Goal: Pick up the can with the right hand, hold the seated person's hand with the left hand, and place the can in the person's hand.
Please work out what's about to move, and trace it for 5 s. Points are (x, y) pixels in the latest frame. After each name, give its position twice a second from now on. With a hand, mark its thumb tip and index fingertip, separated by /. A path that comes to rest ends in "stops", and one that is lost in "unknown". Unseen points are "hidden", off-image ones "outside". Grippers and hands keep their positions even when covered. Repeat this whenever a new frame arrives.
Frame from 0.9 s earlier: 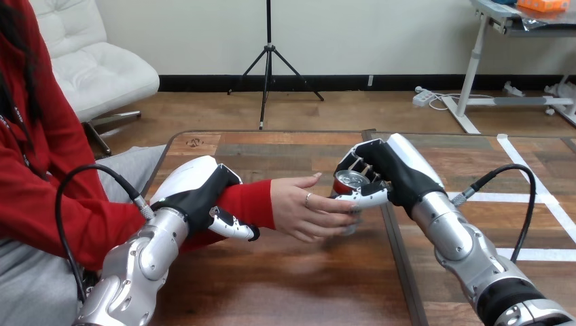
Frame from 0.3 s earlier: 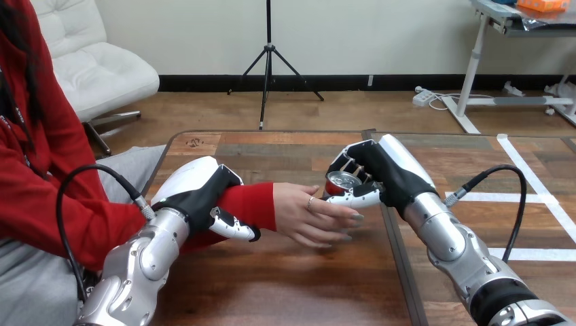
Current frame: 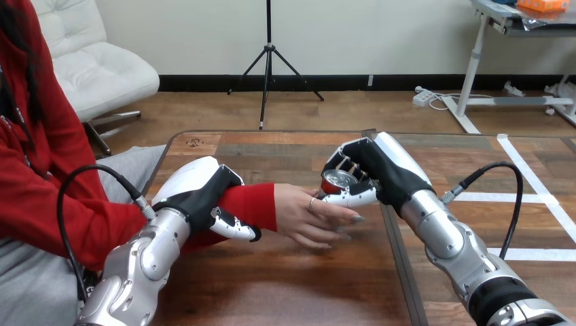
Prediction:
red and white drink can: (337, 203) (334, 194) (330, 185) (329, 183) (327, 180) (326, 178) (326, 178) (329, 168) (336, 150) (337, 143) (320, 155)
left robot hand: (259, 236)/(243, 188) (260, 236)/(244, 188) (260, 235)/(244, 188) (260, 235)/(244, 188) (260, 235)/(244, 188) (260, 235)/(245, 187) (264, 233)/(249, 184) (277, 217)/(262, 172) (288, 192)/(274, 150) (315, 145)/(298, 88) (337, 113)/(312, 55)
right robot hand: (317, 199)/(323, 176) (310, 193)/(319, 167) (305, 186)/(317, 159) (304, 185)/(315, 157) (302, 184)/(314, 155) (301, 183)/(312, 152) (302, 182)/(312, 151) (302, 166)/(313, 141) (298, 139)/(311, 128) (301, 104)/(311, 93) (310, 80)/(300, 71)
human hand: (320, 190)/(363, 218) (320, 187)/(362, 213) (316, 179)/(361, 210) (315, 179)/(356, 207) (314, 179)/(350, 204) (313, 178)/(345, 202) (313, 179)/(346, 201) (314, 169)/(349, 189) (320, 152)/(356, 168) (320, 153)/(360, 159) (306, 152)/(339, 174)

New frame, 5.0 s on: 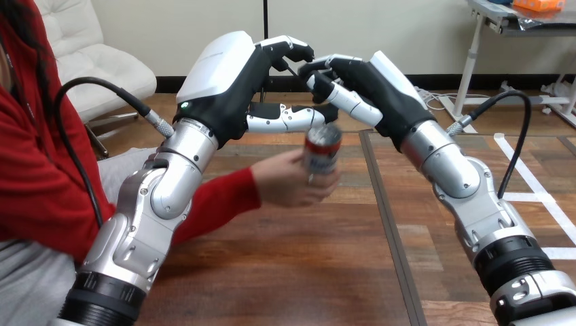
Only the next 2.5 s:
red and white drink can: (320, 155) (280, 183) (228, 201) (198, 202) stops
left robot hand: (337, 113)/(312, 55) (340, 117)/(311, 46) (336, 110)/(307, 46) (310, 101)/(296, 53) (259, 108)/(265, 58) (203, 123)/(211, 59)
right robot hand: (310, 80)/(300, 71) (310, 77)/(304, 59) (318, 80)/(311, 53) (341, 85)/(324, 53) (379, 103)/(340, 62) (418, 134)/(357, 83)
human hand: (306, 152)/(339, 174) (265, 182)/(295, 202) (212, 204)/(248, 218) (182, 207)/(222, 213) stops

